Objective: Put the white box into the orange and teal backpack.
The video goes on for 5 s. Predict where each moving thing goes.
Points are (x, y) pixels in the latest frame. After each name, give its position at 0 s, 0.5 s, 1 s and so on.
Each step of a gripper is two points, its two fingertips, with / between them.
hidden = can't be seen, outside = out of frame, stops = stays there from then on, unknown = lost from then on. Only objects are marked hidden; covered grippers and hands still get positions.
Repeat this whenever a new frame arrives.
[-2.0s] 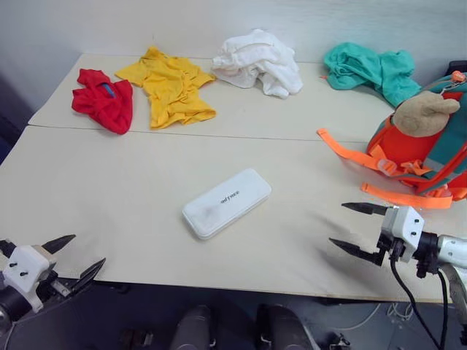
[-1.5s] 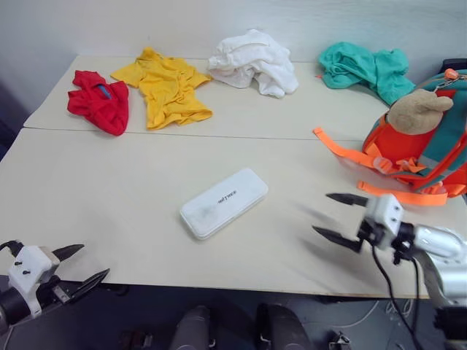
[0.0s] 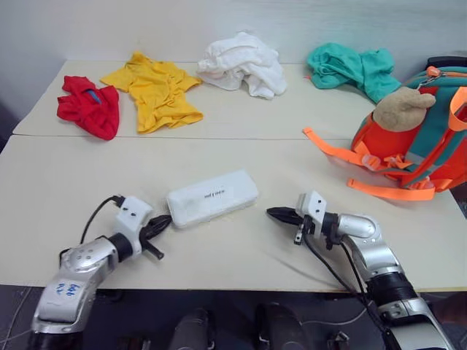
white box: (212, 199) (214, 200) (213, 201) (215, 201) (216, 201) (216, 205) (216, 204) (211, 203) (208, 201) (195, 198) (179, 207)
beige plush keychain: (402, 109) (406, 110) (406, 110) (406, 110) (406, 110) (407, 110) (411, 111) (409, 111) (410, 111) (414, 112) (409, 107)
left gripper: (170, 216)/(172, 219) (155, 214)/(158, 216) (169, 211)/(171, 214) (169, 203)/(171, 207) (168, 202)/(171, 204) (166, 201)/(169, 204) (155, 206)/(158, 205) (183, 206)/(191, 197) (189, 207)/(195, 204) (178, 208)/(184, 207) (163, 217)/(172, 220)
right gripper: (267, 209)/(266, 212) (269, 182)/(268, 184) (258, 195)/(258, 198) (266, 214)/(265, 217) (260, 193)/(259, 195) (263, 208)/(263, 210) (274, 206)/(273, 208) (257, 204)/(257, 206) (267, 205)/(266, 208) (341, 207)/(330, 216) (445, 189)/(407, 200)

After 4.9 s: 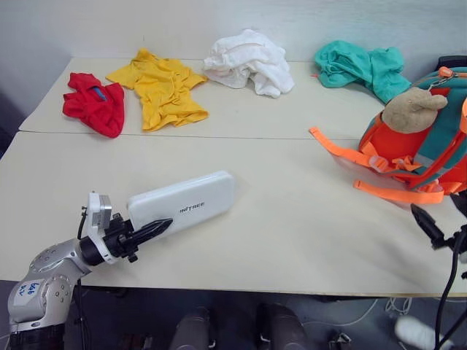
white box: (181, 206) (171, 210) (167, 210) (174, 202) (150, 189) (118, 187) (108, 165) (141, 167) hidden hidden hidden
orange and teal backpack: (428, 136) (428, 129) (427, 123) (420, 120) (393, 114) (289, 144) (265, 155) (273, 156) (274, 156) (274, 155) (269, 154)
beige plush keychain: (411, 110) (402, 94) (392, 81) (386, 76) (345, 77) (237, 153) (219, 175) (222, 176) (216, 171) (203, 159) (193, 149)
left gripper: (165, 217)/(174, 219) (157, 220)/(165, 223) (154, 220)/(162, 223) (159, 213)/(168, 216) (139, 203)/(147, 204) (110, 202)/(117, 202) (101, 190)/(106, 188) (126, 188)/(134, 193) (197, 164)/(203, 171) (235, 146)/(241, 158) (189, 146)/(200, 178)
right gripper: (449, 193)/(411, 203) (427, 172)/(393, 185) (411, 152)/(378, 168) (380, 128)/(363, 126) (327, 112)/(319, 108) (273, 183)/(269, 186) (261, 203)/(257, 207) (261, 203)/(257, 206) (258, 202)/(254, 205) (254, 201)/(250, 203) (253, 197)/(249, 200)

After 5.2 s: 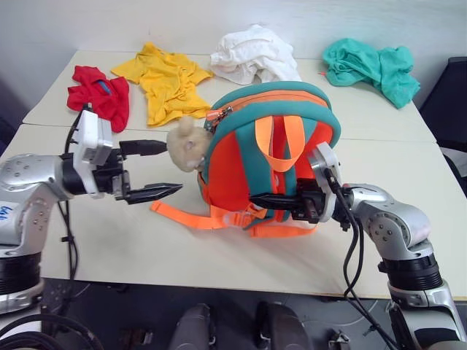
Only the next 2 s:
beige plush keychain: (189, 146) (185, 134) (169, 135) (179, 190) (187, 193)
left gripper: (170, 147)/(183, 186) (177, 130)/(191, 153) (160, 143)/(164, 149) (160, 193)/(167, 202) (126, 198)/(142, 229)
right gripper: (252, 196)/(248, 198) (253, 195)/(248, 197) (251, 192)/(247, 194) (260, 188)/(256, 193) (301, 195)/(295, 220)

